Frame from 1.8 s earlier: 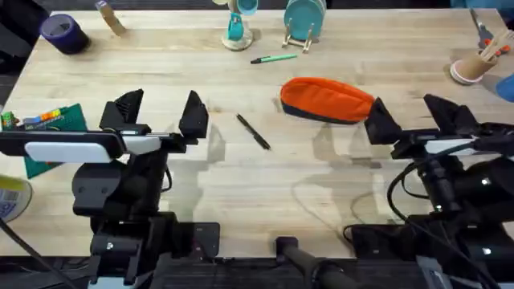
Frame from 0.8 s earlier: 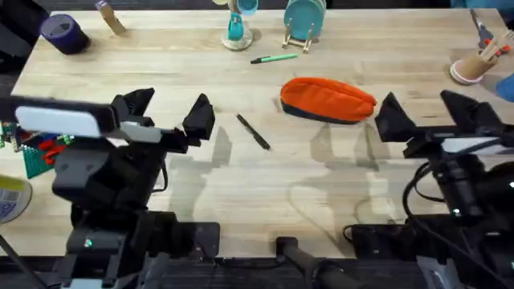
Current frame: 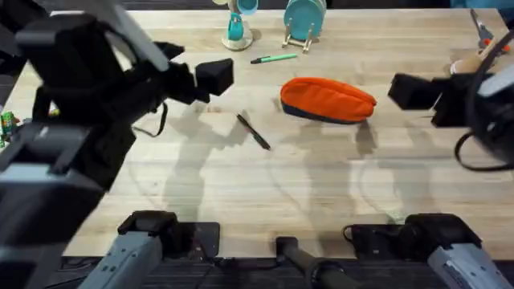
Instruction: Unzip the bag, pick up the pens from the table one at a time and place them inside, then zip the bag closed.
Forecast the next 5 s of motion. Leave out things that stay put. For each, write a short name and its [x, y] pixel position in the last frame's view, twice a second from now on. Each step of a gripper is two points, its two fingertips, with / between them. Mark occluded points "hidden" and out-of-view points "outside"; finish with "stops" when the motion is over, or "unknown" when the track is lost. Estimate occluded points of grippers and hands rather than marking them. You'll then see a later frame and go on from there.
robot's left gripper: [185, 48]/[225, 58] [239, 27]/[270, 58] [279, 33]/[294, 69] [283, 37]/[295, 73] [289, 52]/[298, 85] [296, 71]/[303, 100] [294, 75]/[302, 103] [298, 88]/[298, 89] stops
robot's right gripper: [401, 75]/[453, 74] [384, 55]/[430, 53] [378, 57]/[421, 55] [378, 58]/[421, 54] [378, 58]/[422, 52] [378, 58]/[422, 52] [378, 58]/[422, 51] [378, 58]/[422, 51] [377, 63]/[420, 57] [388, 94]/[432, 82] [410, 102]/[450, 92]

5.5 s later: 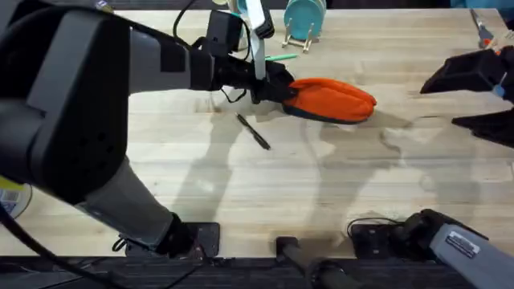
robot's right gripper: [427, 89]/[456, 117] [423, 88]/[447, 122] [429, 67]/[443, 98] [437, 68]/[436, 99] [415, 84]/[415, 108] [379, 92]/[385, 111] [366, 90]/[375, 108] [365, 90]/[374, 110] [360, 87]/[369, 109] [361, 82]/[365, 106] [361, 84]/[365, 107]

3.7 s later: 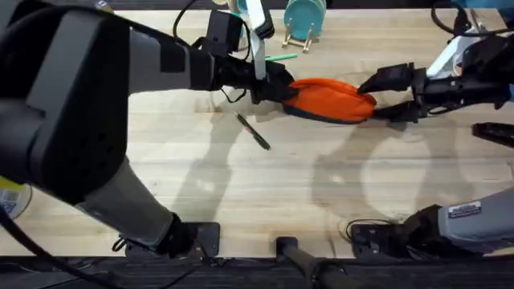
robot's right gripper: [361, 90]/[370, 110] [361, 84]/[367, 106] [361, 83]/[365, 107] [363, 80]/[368, 104] [367, 94]/[367, 94] [367, 96]/[367, 96] [374, 96]/[374, 96] [382, 94]/[382, 94] [379, 94]/[379, 94] [378, 89]/[378, 89] [370, 92]/[371, 92]

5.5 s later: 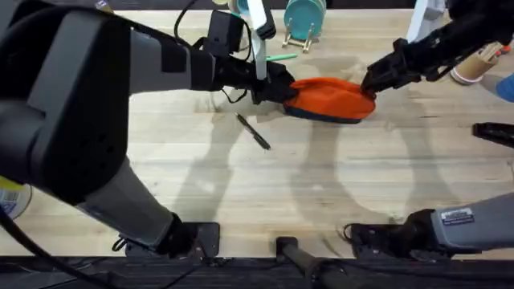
robot's left gripper: [298, 88]/[298, 88] [298, 88]/[298, 88] [298, 88]/[298, 88] [298, 88]/[298, 88] [298, 88]/[298, 88] [298, 88]/[298, 88] [298, 88]/[298, 88] [298, 88]/[298, 88] [298, 87]/[298, 89] [293, 74]/[302, 102] [288, 75]/[299, 103]
robot's right gripper: [364, 88]/[365, 88] [357, 83]/[358, 83] [342, 79]/[342, 79] [327, 78]/[327, 78] [313, 76]/[313, 76] [306, 75]/[306, 75] [295, 76]/[309, 74] [290, 68]/[319, 66] [315, 40]/[348, 42] [323, 41]/[357, 42] [326, 41]/[362, 41]

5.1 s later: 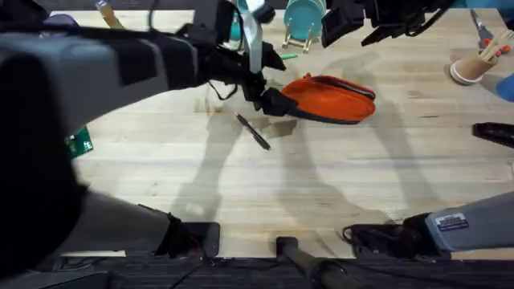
robot's left gripper: [286, 70]/[298, 99] [270, 70]/[290, 103] [253, 82]/[279, 113] stops
robot's right gripper: [326, 42]/[362, 41] [327, 44]/[362, 43] [327, 44]/[362, 44] [328, 50]/[362, 43] [338, 67]/[361, 41] [350, 54]/[350, 54] [352, 65]/[352, 65] [339, 76]/[339, 76] [331, 87]/[331, 87] [330, 88]/[329, 87] [329, 104]/[328, 76]

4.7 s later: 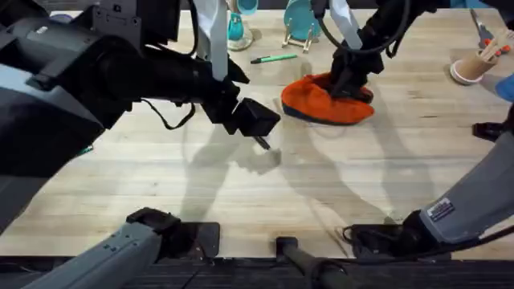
robot's right gripper: [329, 94]/[329, 82] [329, 104]/[328, 76] [327, 100]/[328, 73] [330, 75]/[343, 49] [309, 42]/[325, 11] [283, 37]/[296, 3] [269, 47]/[281, 16] [261, 63]/[272, 38] [259, 59]/[271, 35] [259, 59]/[270, 34] [257, 61]/[267, 33]

